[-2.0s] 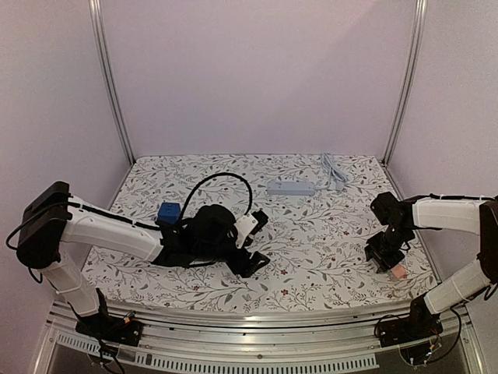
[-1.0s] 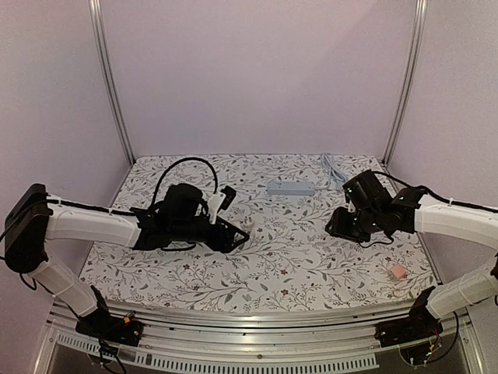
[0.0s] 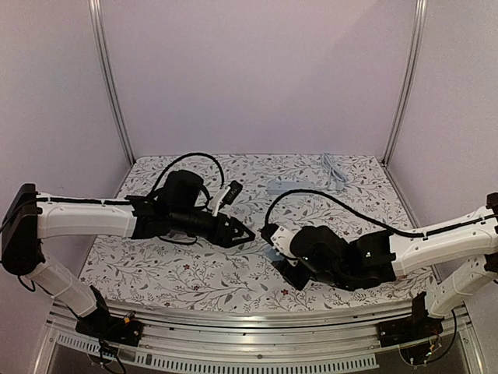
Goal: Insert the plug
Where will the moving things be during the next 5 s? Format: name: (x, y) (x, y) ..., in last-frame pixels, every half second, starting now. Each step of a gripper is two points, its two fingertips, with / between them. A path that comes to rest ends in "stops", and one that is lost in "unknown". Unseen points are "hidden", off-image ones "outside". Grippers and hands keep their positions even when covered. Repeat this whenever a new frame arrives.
light blue plug adapter: (274, 255) (269, 258) (268, 262) (265, 261) hidden hidden (262, 249) (245, 232) (224, 212) (207, 208) (189, 210)
robot's left gripper: (244, 233)/(255, 238) (260, 241)/(267, 247) (267, 247)/(274, 252) (270, 255)/(275, 259) (272, 257)/(275, 260) (273, 255)/(276, 258) (270, 250)/(274, 252) (241, 231)/(248, 233) (218, 199)/(226, 203) (207, 193)/(210, 203) (191, 206)/(190, 214)
robot's right gripper: (273, 264)/(283, 251) (269, 267)/(279, 252) (270, 270)/(280, 256) (271, 269)/(280, 253) (273, 270)/(281, 254) (273, 270)/(283, 251) (275, 273)/(298, 239) (276, 242)/(309, 221) (280, 221)/(313, 210) (283, 226)/(314, 216) (289, 222)/(320, 213)

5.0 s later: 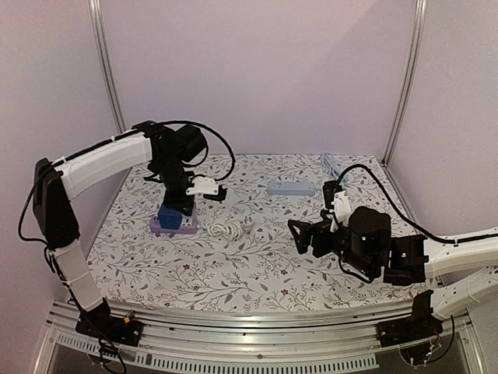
robot's left gripper: (190, 207)/(189, 215) (185, 211)/(184, 218) (185, 210)/(184, 217) (186, 212)/(185, 219) (186, 214)/(185, 221) stops
robot's right gripper: (289, 222)/(320, 213) (288, 224)/(319, 214) (286, 226)/(318, 216) (286, 227)/(317, 216) (285, 229)/(316, 217) (284, 229)/(315, 218) (284, 230)/(315, 219) (283, 231)/(314, 219) (283, 231)/(314, 219) (283, 231)/(314, 219) (280, 235)/(311, 223)

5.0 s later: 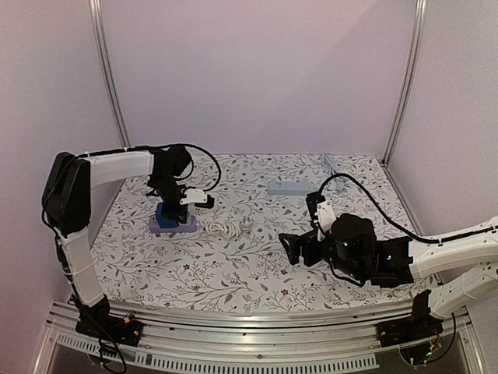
coiled white cord: (226, 228) (219, 226) (216, 226) (216, 226) (216, 226) (216, 226) (216, 226) (216, 226) (216, 226) (216, 226) hidden
robot's left gripper: (184, 217)/(183, 224) (182, 213)/(181, 226) (179, 204)/(180, 228) (175, 149)/(188, 178) (155, 139)/(186, 141) (161, 181)/(190, 180) (160, 194)/(190, 192) (171, 200)/(199, 199) (187, 205)/(213, 206) (215, 216)/(236, 221) (227, 217)/(246, 223)
robot's right gripper: (280, 236)/(310, 223) (279, 234)/(309, 221) (279, 232)/(309, 219) (280, 231)/(310, 219) (282, 228)/(313, 218) (274, 230)/(308, 221) (288, 219)/(325, 218) (359, 236)/(387, 255) (388, 247)/(406, 276) (350, 204)/(371, 226) (308, 151)/(328, 170)

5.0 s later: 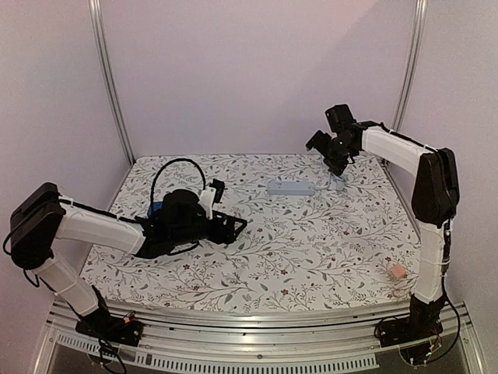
pale blue power strip: (291, 188) (291, 188) (291, 188) (289, 183) (288, 182) (288, 182) (288, 182) (284, 184) (261, 193) (266, 190) (266, 179)
robot's left gripper: (227, 217)/(246, 223) (225, 218)/(245, 224) (222, 219)/(242, 226) (222, 220)/(242, 226) (223, 219)/(242, 226) (231, 212)/(251, 219) (230, 221)/(249, 227) (232, 224)/(250, 230) (232, 228)/(250, 233) (228, 230)/(246, 236) (219, 208)/(241, 210)
robot's right gripper: (309, 149)/(329, 169) (303, 177)/(315, 197) (303, 179)/(309, 196) (304, 181)/(306, 189) (306, 185)/(309, 194) (302, 159)/(318, 175) (300, 160)/(316, 167) (293, 182)/(307, 184) (273, 203)/(286, 191) (279, 200)/(286, 192) (281, 187)/(289, 180)

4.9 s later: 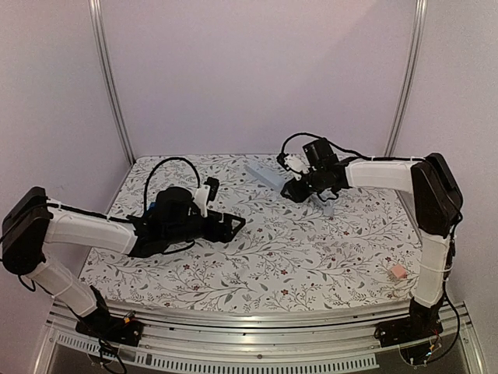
pale blue power strip: (268, 178) (261, 180) (259, 177) (254, 182) (259, 179) (255, 147) (251, 143) hidden hidden hidden (296, 243)
robot's left gripper: (222, 216)/(244, 221) (216, 172)/(229, 161) (222, 171)/(229, 157) (232, 171)/(237, 161) (240, 165)/(244, 161) (242, 130)/(248, 130) (249, 129)/(256, 133) (295, 197)/(299, 204) (294, 218)/(299, 228) (294, 252)/(304, 271) (281, 254)/(298, 283)
robot's right gripper: (282, 194)/(290, 188) (274, 200)/(282, 192) (270, 200)/(278, 192) (266, 204)/(274, 196) (266, 203)/(279, 192) (287, 194)/(312, 181) (307, 184)/(333, 178) (334, 182)/(358, 183) (337, 188)/(362, 192) (338, 193)/(363, 198) (342, 203)/(368, 209)

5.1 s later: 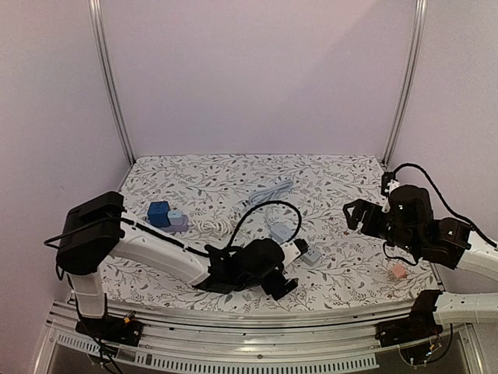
pink plug adapter: (398, 272) (398, 272) (398, 272) (397, 272) (394, 268) (386, 262) (369, 253) (354, 250) (344, 248) hidden hidden
robot's left gripper: (278, 251)/(297, 280) (262, 250)/(284, 276) (259, 254)/(281, 279) (262, 256)/(283, 280) (263, 257)/(283, 279) (264, 257)/(283, 279) (264, 256)/(282, 278) (255, 260)/(273, 281) (257, 259)/(275, 280) (252, 261)/(270, 281) (250, 263)/(268, 283)
robot's right gripper: (344, 208)/(371, 216) (382, 215)/(404, 241) (387, 249)/(407, 273) (384, 254)/(403, 276) (385, 257)/(400, 273) (382, 259)/(392, 269) (360, 248)/(370, 255) (331, 248)/(350, 252) (330, 250)/(351, 256) (326, 244)/(344, 252) (334, 248)/(347, 255)

